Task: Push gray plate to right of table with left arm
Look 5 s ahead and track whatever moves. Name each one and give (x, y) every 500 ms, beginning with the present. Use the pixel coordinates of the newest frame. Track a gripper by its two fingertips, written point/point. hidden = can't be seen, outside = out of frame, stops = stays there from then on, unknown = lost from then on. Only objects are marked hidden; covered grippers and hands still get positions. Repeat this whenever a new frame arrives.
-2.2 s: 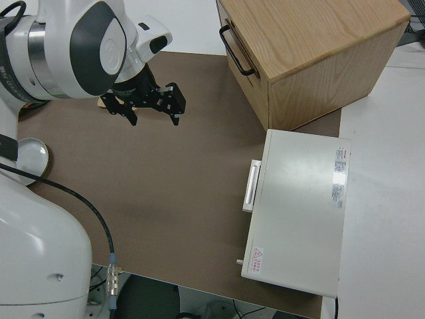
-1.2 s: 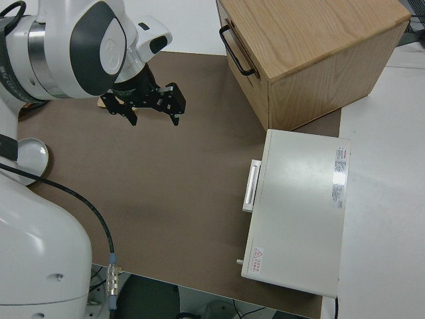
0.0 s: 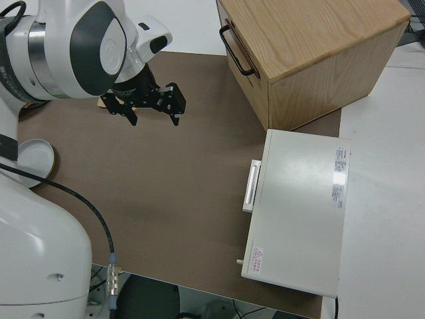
gray plate: (31, 163) (41, 166) (53, 168) (67, 170) (89, 172) (111, 174) (129, 180) (142, 184) (152, 186) (161, 187) (161, 187)
left gripper: (14, 163)/(15, 166) (24, 165)/(24, 168) (35, 167)/(35, 170) (49, 169)/(49, 172) (70, 172)/(70, 175) (90, 175)/(90, 178) (108, 180)/(108, 184) (120, 184)/(120, 187) (130, 186)/(130, 190) (139, 188)/(139, 192) (143, 184)/(142, 188)

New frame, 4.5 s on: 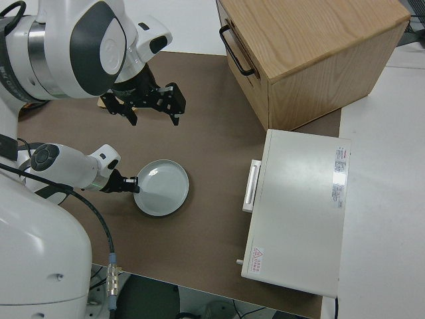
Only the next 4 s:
left gripper: (139, 188)/(139, 192) (143, 184)/(141, 188) (147, 181)/(144, 184) (136, 174)/(134, 177) (125, 166)/(123, 170) (75, 148)/(72, 152) (33, 133)/(31, 137) outside outside

